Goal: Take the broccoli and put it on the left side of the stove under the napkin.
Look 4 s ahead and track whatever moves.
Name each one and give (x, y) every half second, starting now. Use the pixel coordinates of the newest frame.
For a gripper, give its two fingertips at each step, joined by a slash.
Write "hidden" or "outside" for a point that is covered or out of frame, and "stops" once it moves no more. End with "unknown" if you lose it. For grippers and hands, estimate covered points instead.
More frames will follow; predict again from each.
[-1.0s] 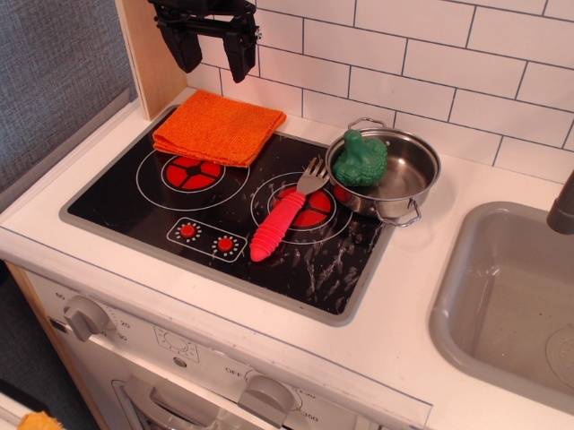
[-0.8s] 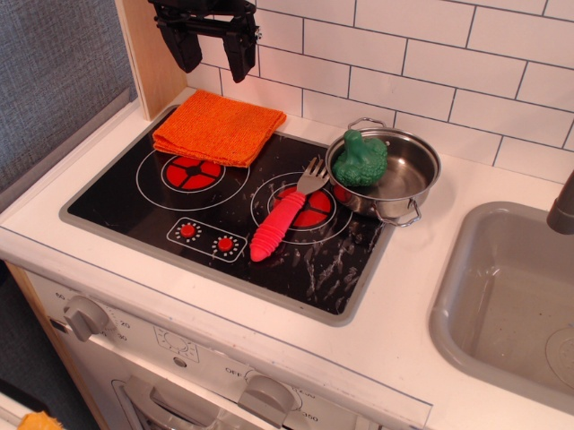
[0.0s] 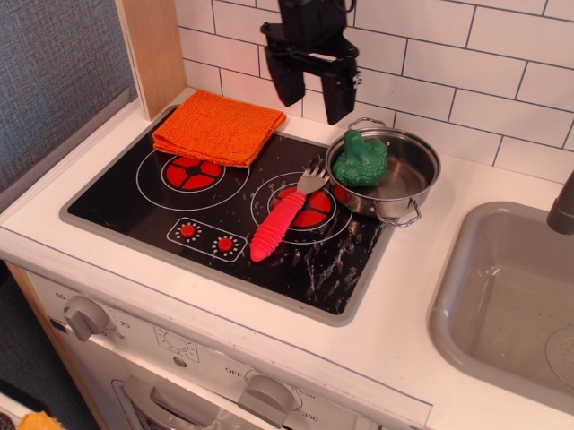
green toy broccoli: (361, 160) (363, 163) (366, 167) (354, 157) (267, 107) (180, 165) (170, 185) stops
black robot gripper: (291, 103)/(336, 121) (331, 123)/(370, 143) (348, 154)/(379, 172) (340, 143)/(359, 153) (253, 93)/(272, 102) (157, 150)/(182, 160) (145, 171)/(174, 180) (148, 147)/(198, 160) (155, 102)/(213, 114)

